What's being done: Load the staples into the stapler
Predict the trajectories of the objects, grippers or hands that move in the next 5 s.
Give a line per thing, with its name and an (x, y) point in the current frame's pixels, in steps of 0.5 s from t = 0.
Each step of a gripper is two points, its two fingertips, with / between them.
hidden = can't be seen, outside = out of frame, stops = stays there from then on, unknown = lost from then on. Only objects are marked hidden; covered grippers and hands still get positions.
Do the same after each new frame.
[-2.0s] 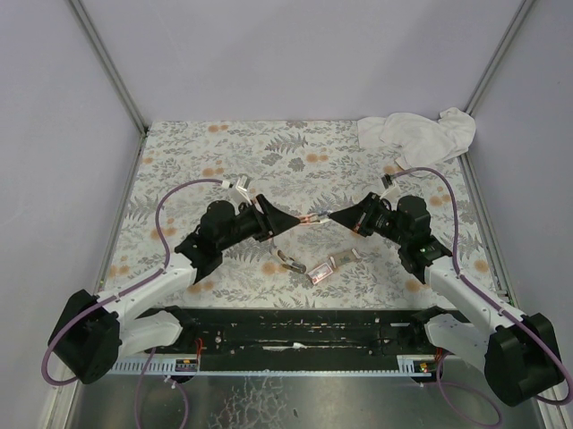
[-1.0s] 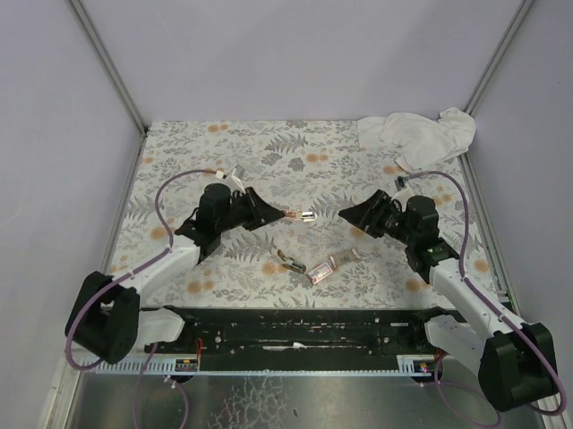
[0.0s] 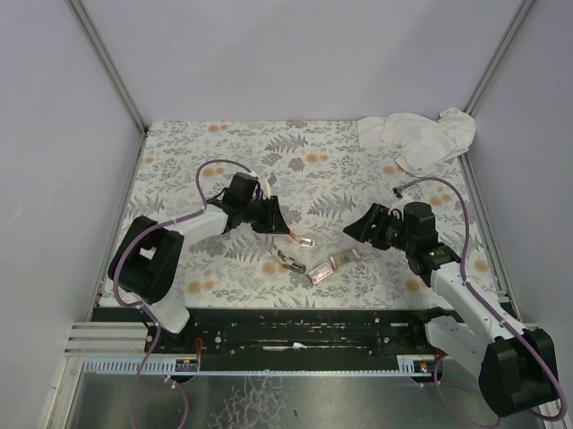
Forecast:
robot's left gripper: (284, 231)/(289, 230) (267, 217)/(290, 216) (233, 178)/(264, 180) (231, 180)/(262, 182) stops
robot's right gripper: (345, 229)/(359, 234) (345, 245)/(357, 245) (337, 255)/(346, 253) (336, 259)/(345, 256) (337, 259)/(344, 257) (339, 259)/(343, 258) (338, 250)/(340, 250) (331, 227)/(333, 227) (331, 236)/(332, 236) (336, 233)/(339, 233) (345, 235)/(353, 234)

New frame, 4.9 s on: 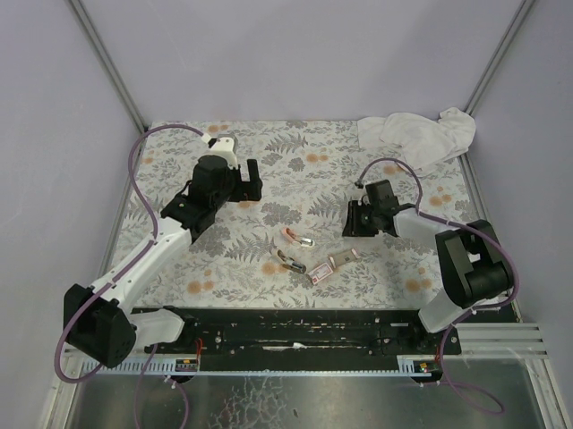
robot's right gripper: (344, 234)/(351, 234) (330, 230)/(343, 229) (332, 234)/(341, 233) (334, 235)/(340, 233) (334, 234)/(340, 233) (335, 234)/(338, 234) (316, 236)/(319, 235) (302, 265)/(304, 263) (297, 264)/(299, 261) (297, 262)/(299, 259) (302, 268)/(304, 266)

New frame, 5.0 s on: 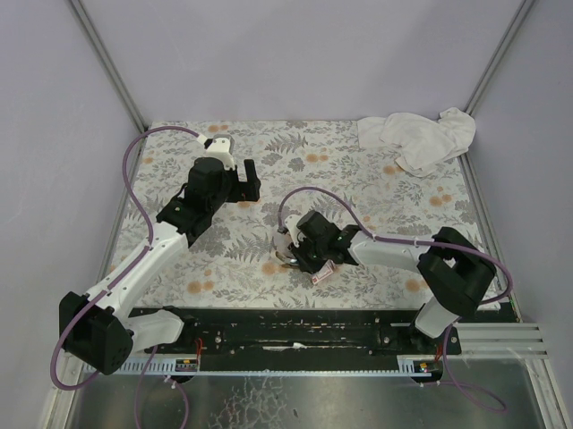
robot's left gripper: (226, 179)/(258, 181) (237, 204)/(265, 202) (264, 249)/(285, 245) (271, 249)/(284, 247) (278, 252)/(286, 251) (287, 242)/(290, 243) (292, 244)/(295, 246) (284, 244)/(296, 250) (256, 218)/(279, 225) (233, 201)/(261, 202) (231, 200)/(259, 200)
robot's right gripper: (302, 268)/(304, 266) (296, 259)/(298, 256) (296, 259)/(298, 256) (298, 259)/(300, 257) (299, 258)/(301, 255) (301, 259)/(303, 256) (304, 264)/(306, 262) (303, 265)/(305, 263) (295, 257)/(297, 255) (300, 262)/(302, 260) (301, 263)/(303, 261)

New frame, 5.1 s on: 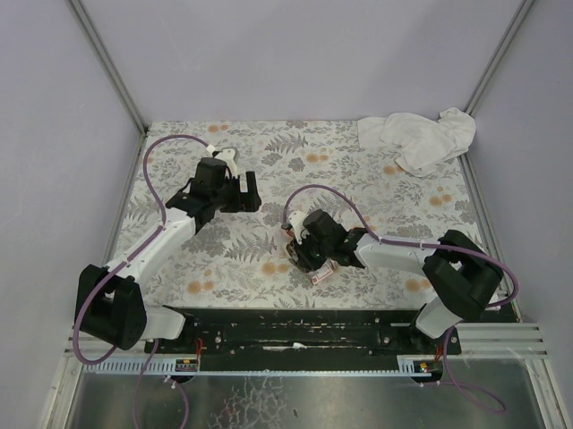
robot's left gripper: (231, 200)/(259, 200) (231, 200)/(259, 199) (231, 200)/(259, 199) (228, 199)/(256, 199) (226, 196)/(255, 195) (226, 195)/(255, 195) (226, 195)/(255, 195) (226, 196)/(255, 195) (227, 196)/(255, 195) (263, 205)/(285, 220) (300, 232)/(317, 261)
robot's right gripper: (301, 263)/(303, 261) (302, 262)/(304, 260) (302, 266)/(308, 259) (307, 248)/(317, 241) (349, 259)/(360, 257) (345, 257)/(355, 254) (343, 255)/(349, 253) (342, 257)/(347, 255) (343, 257)/(345, 255) (321, 231)/(323, 230) (300, 220)/(301, 221)

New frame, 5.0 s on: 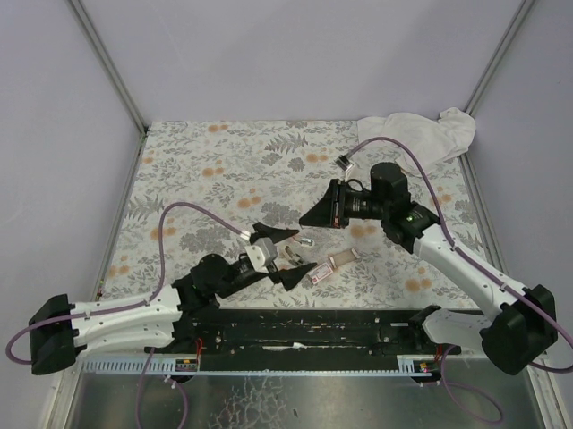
robot's left gripper: (300, 232)/(317, 261) (295, 220)/(313, 242) (299, 225)/(309, 239) (302, 227)/(309, 236) (303, 227)/(308, 232) (304, 234)/(307, 237) (285, 260)/(288, 262) (272, 288)/(276, 289) (272, 292)/(280, 293) (268, 284)/(287, 288) (261, 282)/(281, 284)
robot's right gripper: (300, 220)/(301, 221) (300, 222)/(301, 223) (299, 223)/(301, 224) (299, 223)/(300, 224) (299, 223)/(300, 224) (300, 222)/(304, 225) (324, 226)/(336, 227) (330, 238)/(345, 236) (329, 239)/(344, 237) stops

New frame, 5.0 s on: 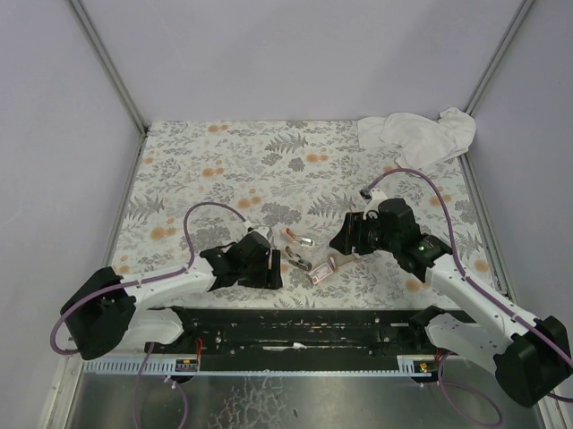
robot's left gripper: (262, 283)/(282, 285) (269, 284)/(287, 286) (272, 289)/(289, 291) (277, 286)/(294, 288) (223, 211)/(249, 206) (192, 199)/(222, 193) (190, 199)/(221, 193) (192, 199)/(222, 193) (192, 199)/(222, 194) (192, 199)/(223, 194) (202, 201)/(229, 197)
robot's right gripper: (330, 243)/(345, 240) (330, 244)/(345, 242) (329, 247)/(344, 245) (318, 260)/(332, 255) (293, 276)/(306, 273) (280, 288)/(292, 286) (273, 286)/(286, 284) (273, 285)/(285, 283) (274, 285)/(281, 283) (276, 285)/(280, 284) (280, 271)/(284, 270)

